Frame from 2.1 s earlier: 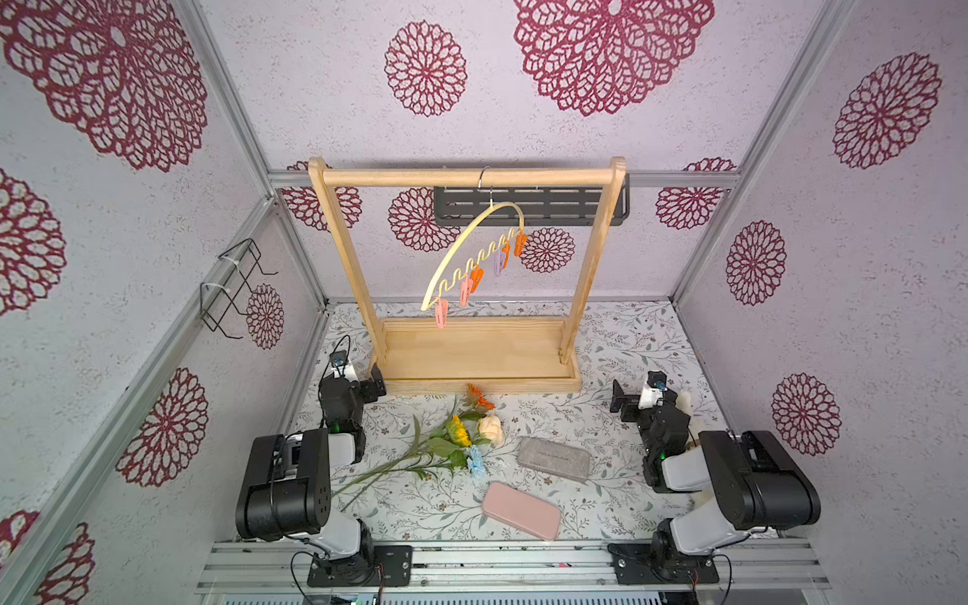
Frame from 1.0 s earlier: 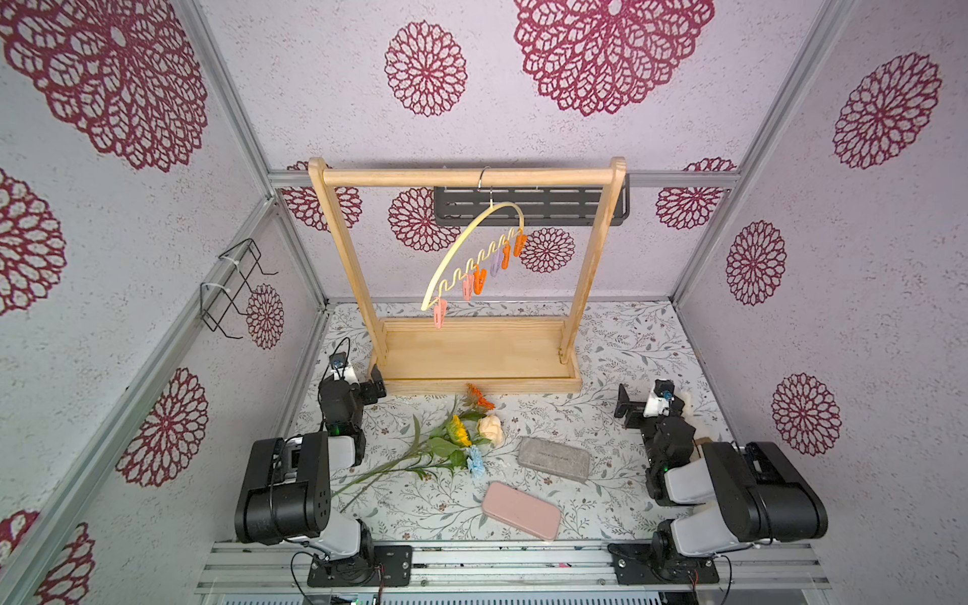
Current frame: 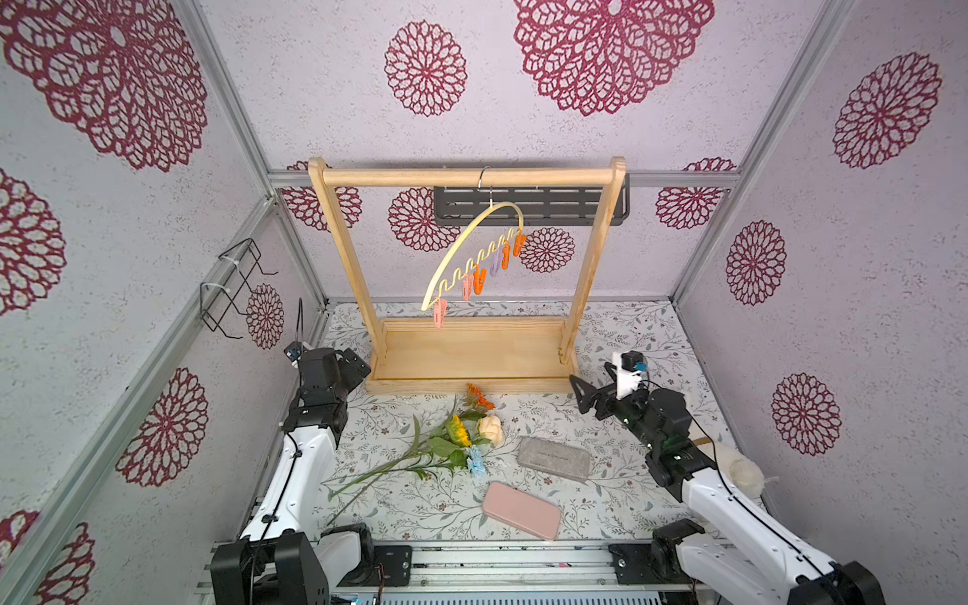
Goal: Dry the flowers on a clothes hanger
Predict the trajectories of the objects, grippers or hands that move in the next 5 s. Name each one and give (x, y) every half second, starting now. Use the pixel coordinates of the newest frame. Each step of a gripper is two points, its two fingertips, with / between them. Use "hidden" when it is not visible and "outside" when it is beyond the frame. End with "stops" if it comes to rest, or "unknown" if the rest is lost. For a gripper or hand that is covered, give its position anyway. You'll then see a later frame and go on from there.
yellow sunflower: (433, 445) (433, 445) (435, 446) (441, 448) (445, 447) (461, 436) (487, 408) (525, 381) (522, 390) (516, 403) (507, 416)
robot's left gripper: (324, 384)/(354, 356) (332, 444)/(355, 407) (338, 466)/(357, 428) (327, 461)/(349, 422) (326, 451)/(350, 413) (328, 423)/(354, 387) (364, 357)/(390, 334) (465, 357)/(487, 355) (483, 350)/(500, 350) (485, 344)/(487, 344) (480, 352)/(481, 352)
robot's right gripper: (570, 378)/(603, 366) (488, 467)/(486, 423) (431, 450)/(425, 425) (437, 456)/(434, 443) (443, 457)/(441, 451) (454, 443)/(454, 436) (491, 407)/(492, 402) (526, 384)/(528, 381) (524, 395)/(525, 393) (521, 404)/(522, 401) (519, 408)/(525, 392)

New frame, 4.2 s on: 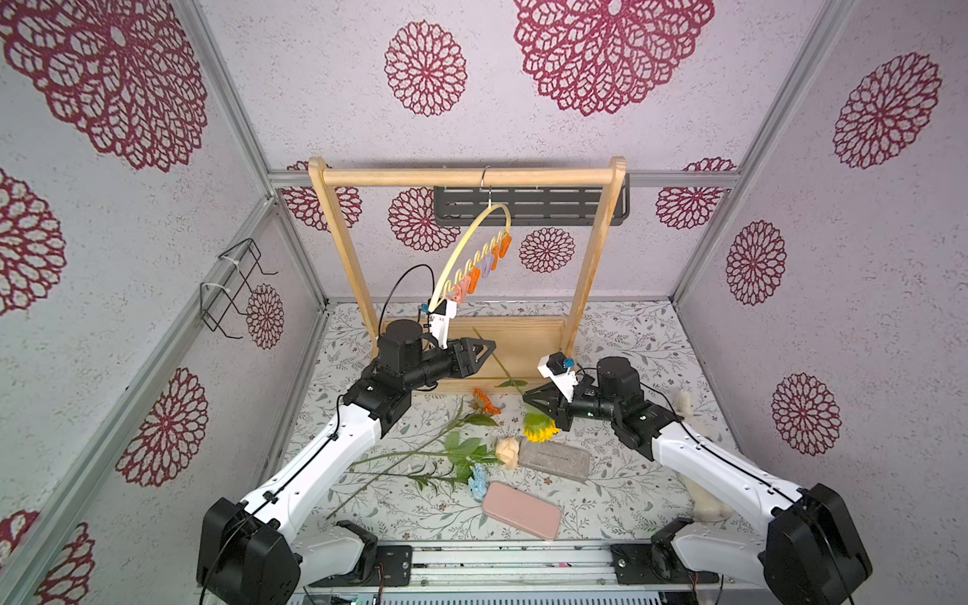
yellow sunflower: (522, 395) (513, 408) (503, 421) (490, 422) (457, 377) (457, 336) (468, 314) (474, 312) (476, 313) (481, 314) (485, 315)
robot's left gripper: (483, 346)/(495, 345) (485, 343)/(485, 343) (476, 363)/(477, 363) (450, 380)/(451, 380) (409, 334)/(410, 333) (410, 295)/(411, 295) (424, 269)/(425, 269) (435, 269)/(436, 269) (439, 265)/(440, 265) stops
robot's right gripper: (523, 400)/(524, 397) (520, 406)/(523, 398) (521, 403)/(528, 384) (519, 388)/(529, 366) (514, 321)/(534, 305) (506, 289)/(527, 280) (494, 259)/(513, 252) (484, 257)/(499, 251) (485, 259)/(496, 254) stops

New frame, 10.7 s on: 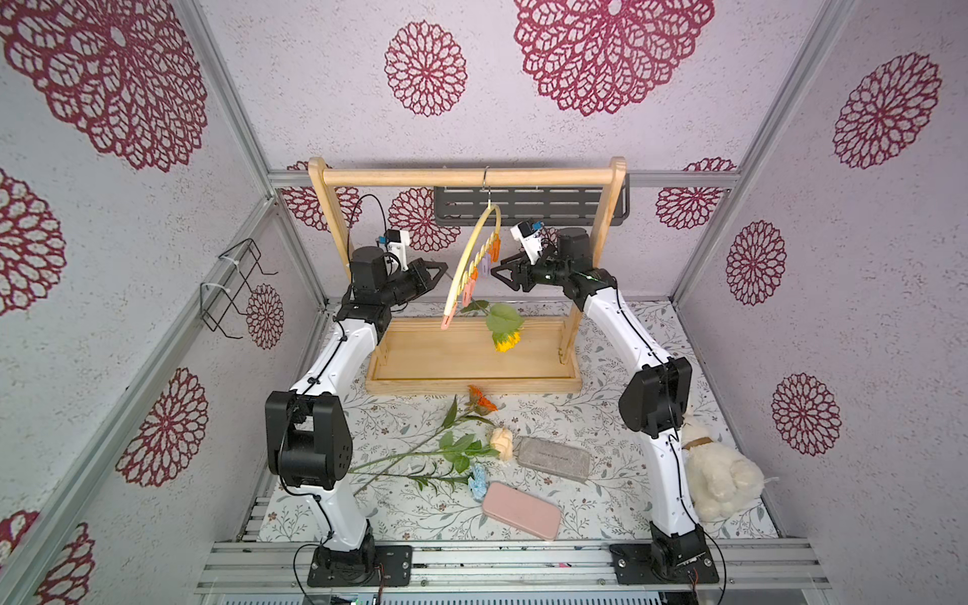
yellow sunflower: (489, 315) (489, 315) (489, 316) (490, 315) (489, 315) (494, 310) (502, 302) (504, 299) (504, 294) (501, 299) (498, 291)
yellow clothes hanger with pegs: (472, 263) (484, 266) (484, 266) (484, 266) (482, 266) (479, 267) (478, 268) (492, 269) (493, 271) (486, 269) (477, 268)
robot's right gripper: (492, 270)/(502, 262) (489, 265)/(498, 255) (486, 263)/(495, 253) (483, 266)/(490, 258) (484, 262)/(487, 257) (482, 264)/(485, 259) (476, 266)/(479, 261) stops

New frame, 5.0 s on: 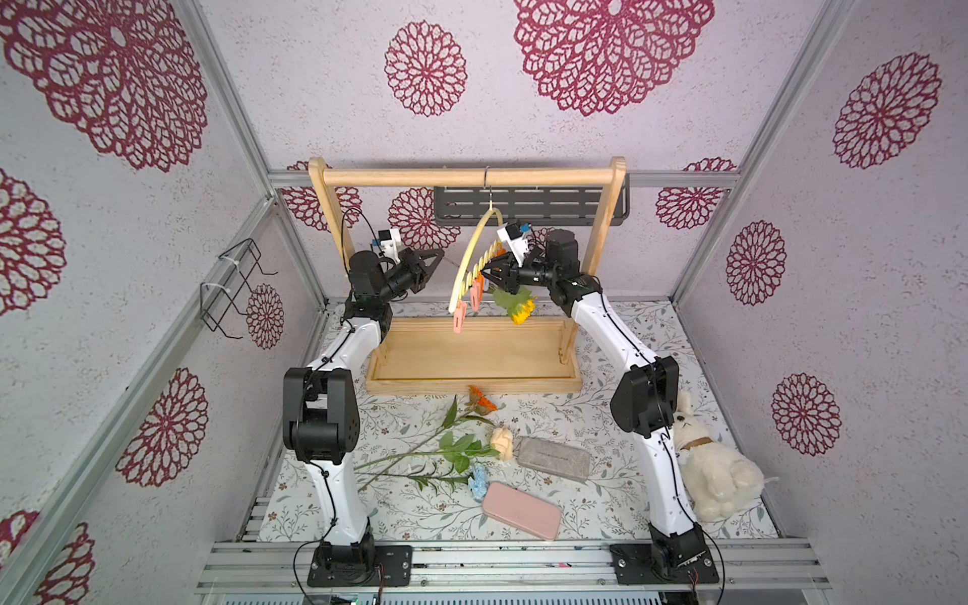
robot's left gripper: (442, 252)/(442, 251) (443, 259)/(443, 258) (443, 260)/(443, 260) (443, 260)/(443, 259) (442, 257)/(443, 256) (442, 254)/(442, 253) (442, 254)/(442, 253) (442, 255)/(442, 252) (439, 260)/(443, 249) (431, 264)/(437, 249) (427, 283)/(437, 266)
robot's right gripper: (478, 269)/(479, 266) (478, 269)/(480, 266) (478, 269)/(480, 266) (478, 270)/(480, 267) (478, 270)/(480, 267) (478, 270)/(480, 267) (478, 275)/(482, 268) (477, 276)/(483, 267) (479, 276)/(488, 266) (485, 275)/(497, 266) (502, 287)/(516, 278)

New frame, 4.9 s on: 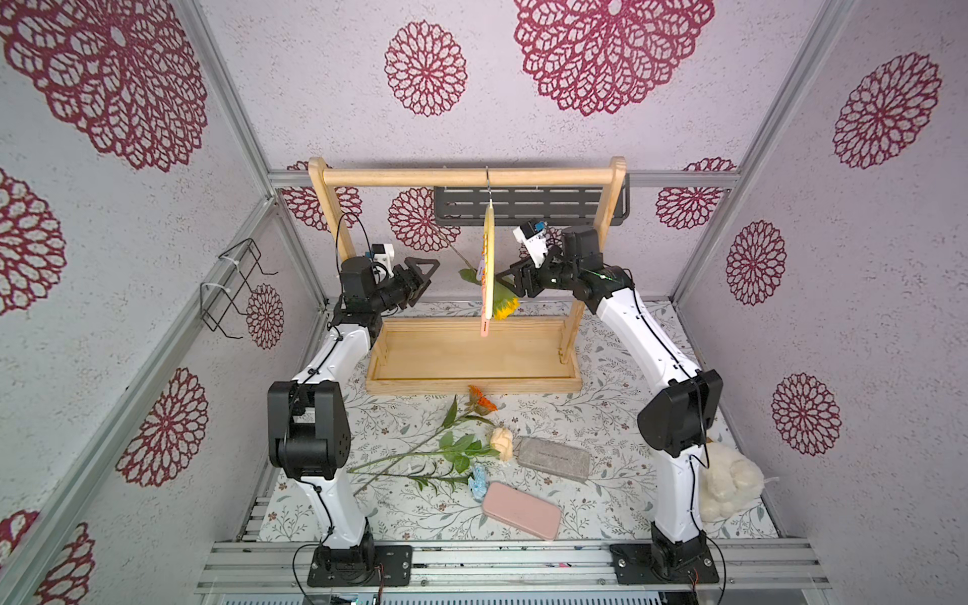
orange flower: (427, 439) (427, 439) (427, 439) (427, 439) (427, 439) (427, 439) (431, 436) (445, 418) (480, 384) (488, 384) (488, 376)
robot's left gripper: (428, 280)/(437, 263) (421, 298)/(434, 281) (408, 349)/(428, 332) (363, 406)/(388, 382) (339, 427)/(363, 398) (344, 425)/(366, 395) (344, 424)/(367, 395) (334, 385)/(360, 359) (365, 347)/(383, 327) (424, 355)/(442, 349) (437, 346)/(454, 347)
robot's right gripper: (497, 277)/(511, 268) (525, 328)/(539, 314) (523, 418)/(531, 395) (472, 448)/(471, 425) (453, 447)/(452, 427) (450, 429)/(450, 415) (454, 426)/(453, 422) (462, 422)/(462, 420) (494, 391)/(494, 389) (501, 399)/(502, 397) (495, 389)/(496, 387)

